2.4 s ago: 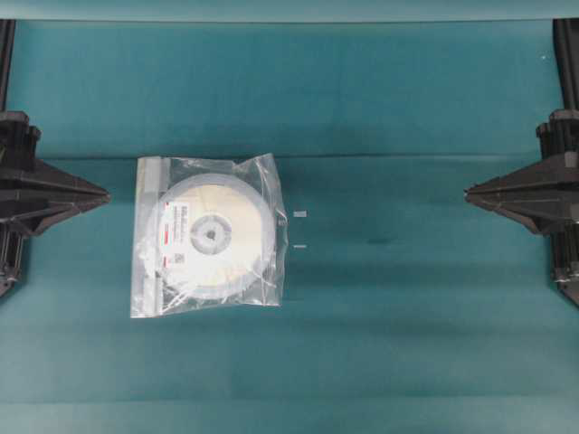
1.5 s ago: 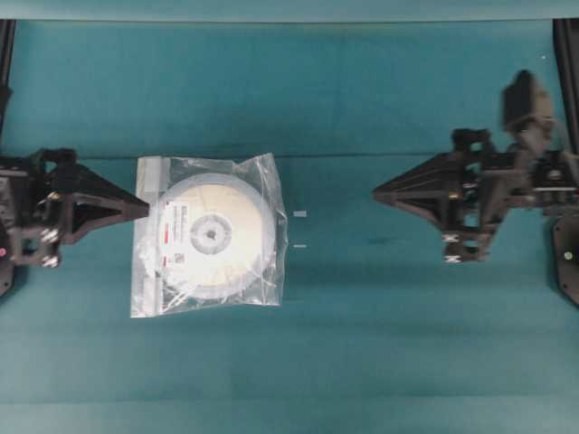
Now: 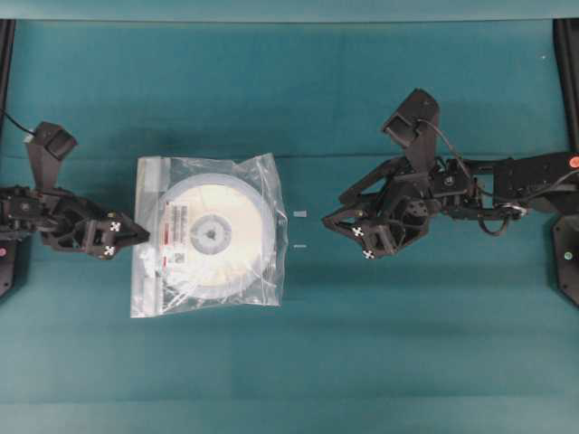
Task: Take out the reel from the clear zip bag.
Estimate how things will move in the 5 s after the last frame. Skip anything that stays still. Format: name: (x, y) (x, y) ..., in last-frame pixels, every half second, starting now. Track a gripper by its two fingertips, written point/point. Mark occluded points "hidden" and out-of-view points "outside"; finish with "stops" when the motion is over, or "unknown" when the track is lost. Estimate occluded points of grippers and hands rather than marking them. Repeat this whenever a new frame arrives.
robot's left gripper: (130, 220)/(152, 235) (148, 223)/(158, 230) (154, 226)/(155, 226) (153, 226)/(154, 226) stops
robot's right gripper: (319, 225)/(344, 193) (319, 228)/(345, 197) (301, 228)/(329, 199) (270, 226)/(302, 204) (250, 231)/(283, 212) (253, 238)/(288, 222) (243, 241)/(278, 225) (237, 240)/(269, 225) (236, 240)/(266, 226) (231, 240)/(255, 229) (256, 239)/(262, 236)

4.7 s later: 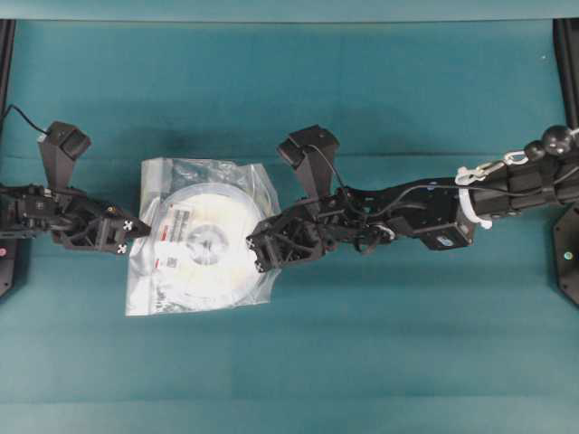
white labeled reel: (207, 245) (221, 245) (246, 246) (274, 246) (301, 248) (323, 248) (345, 246) (355, 245) (363, 247) stops
robot's right gripper: (238, 243)/(256, 234) (270, 238)/(275, 236) (296, 241)/(301, 239) (326, 240)/(330, 238) (352, 241)/(356, 239) (376, 243)/(380, 241) (398, 239)/(402, 237) (407, 239)/(412, 237) (415, 239)/(419, 237) (416, 239)/(420, 237) (404, 243)/(431, 233)

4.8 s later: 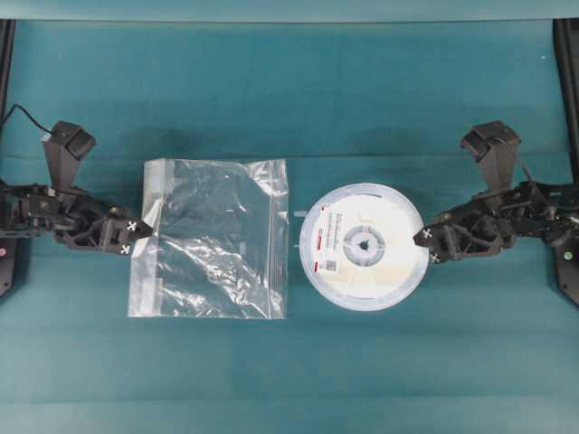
robot's left gripper: (151, 227)/(152, 227) (153, 226)/(154, 227) (142, 214)/(166, 236) (133, 218)/(158, 244) (130, 199)/(146, 237) (123, 185)/(131, 234) (119, 175)/(120, 236) stops
robot's right gripper: (413, 240)/(422, 236) (401, 245)/(434, 232) (399, 242)/(432, 230) (408, 235)/(435, 221) (421, 235)/(439, 206) (429, 239)/(438, 188) (443, 236)/(445, 176) stops

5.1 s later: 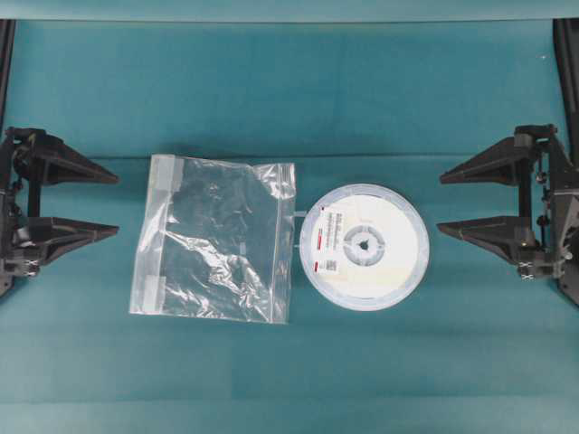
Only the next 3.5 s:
robot's right gripper: (444, 236)/(445, 175) (444, 236)/(446, 174) (444, 235)/(446, 174) (444, 235)/(446, 174) (444, 236)/(446, 175) (445, 235)/(447, 174) (465, 224)/(466, 162) (466, 224)/(467, 162)

